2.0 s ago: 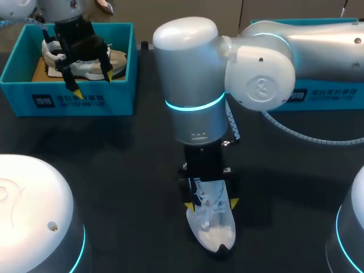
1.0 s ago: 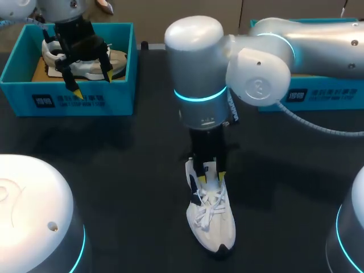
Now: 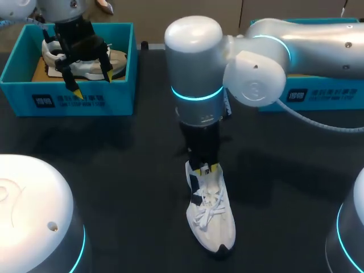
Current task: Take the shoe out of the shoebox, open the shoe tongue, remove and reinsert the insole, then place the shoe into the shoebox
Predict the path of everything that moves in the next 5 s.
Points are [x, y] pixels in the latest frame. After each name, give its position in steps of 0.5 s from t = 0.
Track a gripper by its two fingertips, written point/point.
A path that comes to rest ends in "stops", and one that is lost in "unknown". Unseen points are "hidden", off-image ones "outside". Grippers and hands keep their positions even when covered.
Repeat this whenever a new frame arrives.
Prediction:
white sneaker with black accents: [210, 199] [210, 199] [210, 199] [210, 199] [210, 199] [210, 199] [211, 198] [212, 195] [222, 186] [244, 166] [270, 146]
robot's right gripper: [200, 174]/[209, 171] [200, 158]/[212, 148] [200, 159]/[211, 133] [206, 152]/[201, 126] [201, 154]/[195, 129] [203, 157]/[198, 133] [205, 160]/[201, 137] [200, 154]/[199, 148] [208, 145]/[207, 141] [226, 122]/[225, 117] [227, 121]/[227, 116]

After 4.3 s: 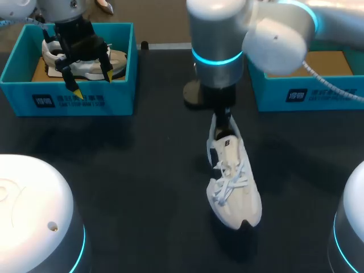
white sneaker with black accents: [234, 175] [259, 154] [285, 133] [308, 114] [322, 103] [339, 81] [357, 40] [358, 33] [363, 16] [362, 13] [362, 11]
robot's left gripper: [107, 82]/[82, 97] [107, 82]/[82, 97] [107, 82]/[82, 97] [106, 82]/[82, 97] [91, 55]/[75, 72] [77, 42]/[74, 56] [62, 38]/[74, 51] [46, 41]/[70, 50] [25, 42]/[55, 42] [23, 45]/[53, 38] [23, 45]/[53, 38]
robot's right gripper: [222, 129]/[221, 124] [227, 121]/[227, 116] [238, 105]/[237, 101] [285, 67]/[283, 62] [301, 57]/[298, 53] [310, 43]/[308, 39] [333, 11]/[331, 8] [334, 7]/[332, 3] outside outside outside

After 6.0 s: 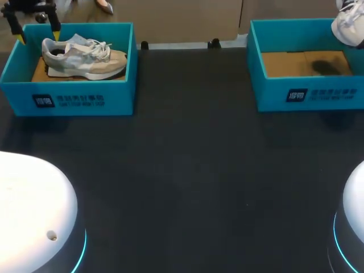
white sneaker with black accents: [358, 11] [351, 7] [344, 3] [340, 1] [330, 1] [321, 16] [316, 30] [313, 41] [315, 50] [315, 56] [316, 60]
robot's left gripper: [27, 42]/[56, 40] [26, 43]/[55, 42] [28, 36]/[57, 34] [28, 34]/[56, 33] [28, 34]/[56, 33] [28, 34]/[56, 33] [28, 34]/[56, 33] [28, 34]/[56, 33] [28, 34]/[56, 33] [28, 34]/[56, 33] [29, 31]/[54, 31]
robot's right gripper: outside outside outside outside outside [362, 13]/outside [363, 26]/outside [357, 36]/[361, 35] [360, 43]/outside [361, 49]/outside [360, 55]/outside

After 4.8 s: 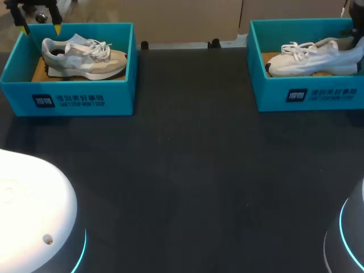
white sneaker with black accents: [316, 59] [316, 61] [317, 64] [317, 66] [317, 68] [317, 70] [316, 73] [316, 75] stops
robot's left gripper: [29, 34]/[57, 33] [28, 31]/[48, 32] [31, 30]/[38, 36] [35, 29]/[28, 39] [36, 33]/[14, 44] [37, 33]/[12, 43] [38, 39]/[8, 47] [35, 38]/[5, 47] stops
robot's right gripper: [360, 54]/outside [362, 57]/outside [363, 61]/outside [362, 64]/outside [362, 67]/outside [361, 69]/outside [357, 75]/[361, 75] [356, 78]/[360, 78] [356, 79]/[360, 78] [356, 82]/[360, 82] [355, 83]/[360, 82]

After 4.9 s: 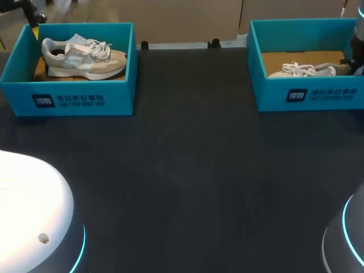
robot's left gripper: [35, 39]/[5, 48] [35, 39]/[5, 48] [35, 39]/[5, 48] [35, 39]/[5, 48] [30, 24]/[1, 30] [29, 23]/[1, 29] [32, 22]/[7, 25] [34, 23]/[9, 25] [37, 25]/[13, 27] [46, 33]/[22, 33] [52, 42]/[29, 41]
robot's right gripper: [355, 83]/[360, 82] [356, 82]/[360, 82] [355, 84]/[359, 84] [348, 82]/outside [347, 70]/outside [351, 62]/outside [354, 54]/outside [358, 47]/outside stops

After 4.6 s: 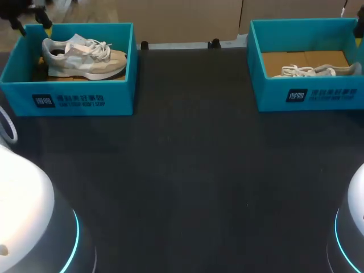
beige and white sneaker: [84, 59] [84, 59] [84, 59] [84, 59] [84, 59] [83, 56] [81, 48] [78, 41] [72, 31] [60, 15] [48, 0]
robot's left gripper: [48, 35]/[25, 35] [52, 43]/[29, 43] [57, 49]/[34, 49] [58, 55]/[36, 55] [58, 59]/[38, 60] [57, 60]/[38, 60] [49, 61]/[45, 61] [46, 56]/[41, 56] [40, 38]/[35, 39] [28, 10]/[23, 11] outside

